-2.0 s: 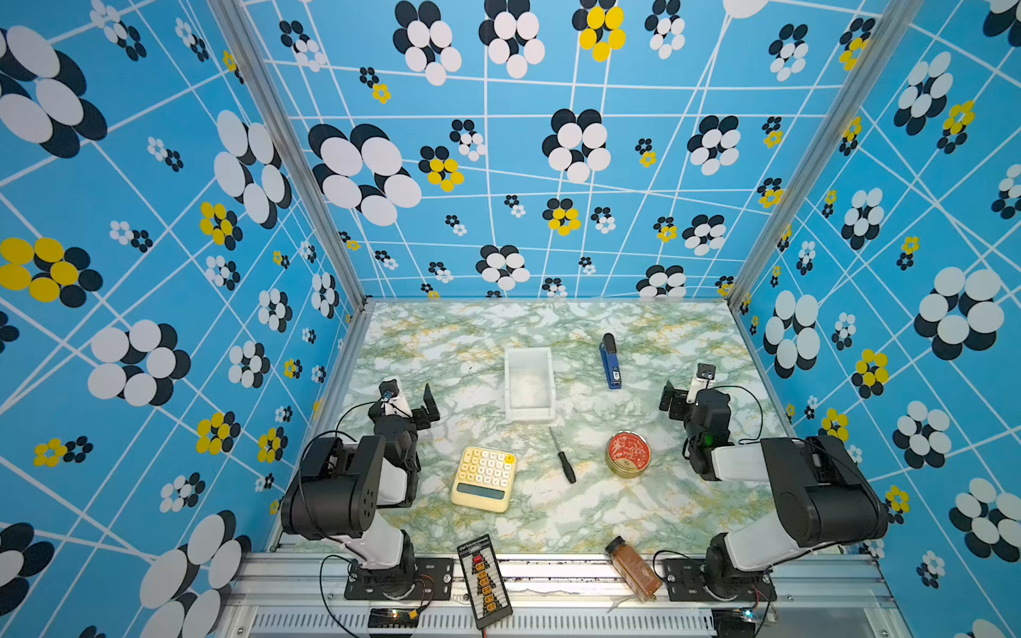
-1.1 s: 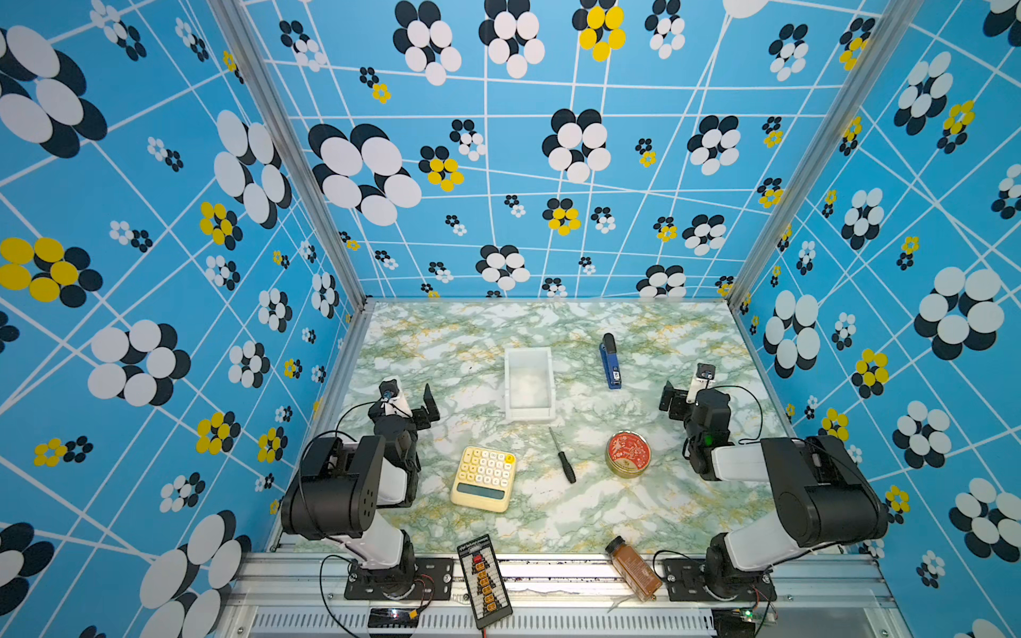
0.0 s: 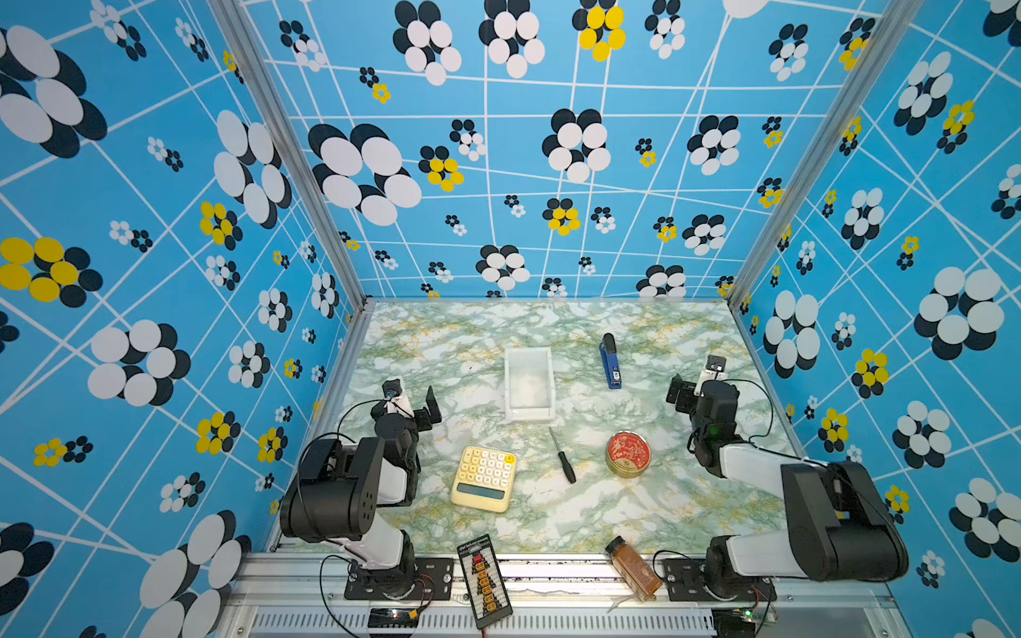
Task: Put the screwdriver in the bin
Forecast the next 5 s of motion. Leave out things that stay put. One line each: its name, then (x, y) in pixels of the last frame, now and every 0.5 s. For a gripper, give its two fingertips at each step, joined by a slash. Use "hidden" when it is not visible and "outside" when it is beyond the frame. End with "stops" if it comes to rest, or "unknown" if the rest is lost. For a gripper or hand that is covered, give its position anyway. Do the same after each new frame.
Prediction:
left gripper: (400, 383)/(432, 388) (408, 360)/(442, 370) (430, 353)/(456, 388) (456, 348)/(475, 391) (469, 344)/(485, 388) (472, 342)/(488, 388) (474, 341)/(490, 388) (474, 340)/(491, 386) (474, 340)/(491, 386) (471, 336)/(487, 382) (464, 333)/(481, 381)
right gripper: (675, 378)/(705, 372) (665, 362)/(702, 351) (626, 405)/(653, 385) (594, 437)/(613, 414) (565, 454)/(577, 437) (556, 462)/(573, 451) (554, 467)/(573, 459) (558, 467)/(571, 462) (560, 467)/(571, 463) (561, 457)/(572, 452) (543, 423)/(554, 418)

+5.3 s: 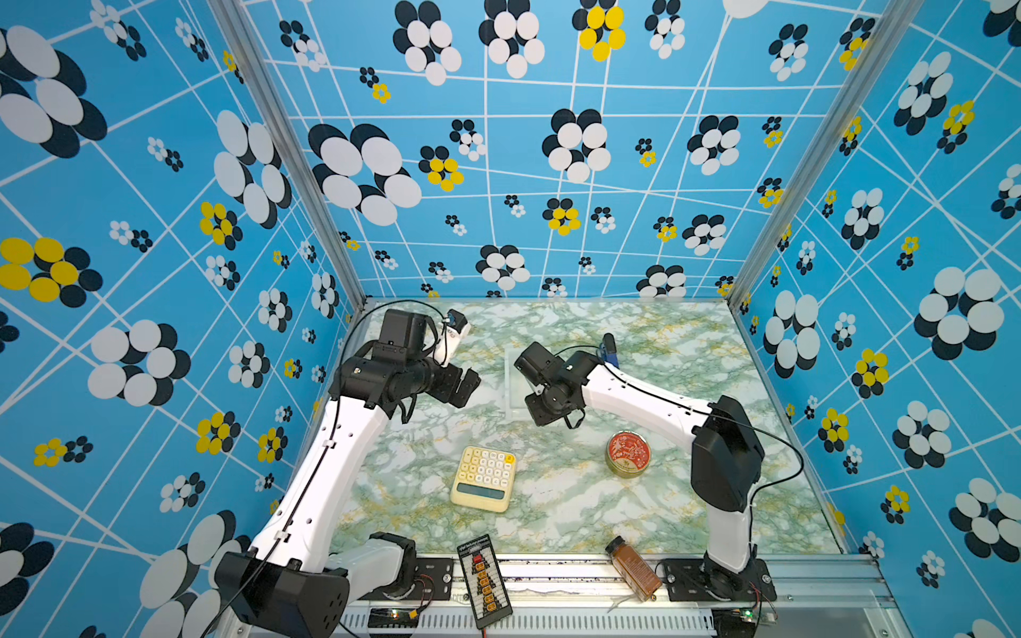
left gripper: (461, 332)/(479, 380) (461, 332)/(480, 381) (461, 332)/(482, 381) (462, 332)/(482, 381) (463, 332)/(482, 381) (461, 330)/(481, 376) (454, 331)/(474, 371) (428, 353)/(454, 381) (416, 375)/(445, 392) (409, 383)/(439, 390) (408, 381)/(439, 386)
right gripper: (533, 405)/(544, 400) (523, 399)/(534, 394) (523, 399)/(534, 394) (523, 400)/(534, 395) (522, 399)/(536, 394) (521, 390)/(540, 381) (538, 367)/(556, 346) (590, 371)/(609, 349) (653, 385)/(679, 374) (680, 396)/(708, 389) (671, 389)/(701, 383)

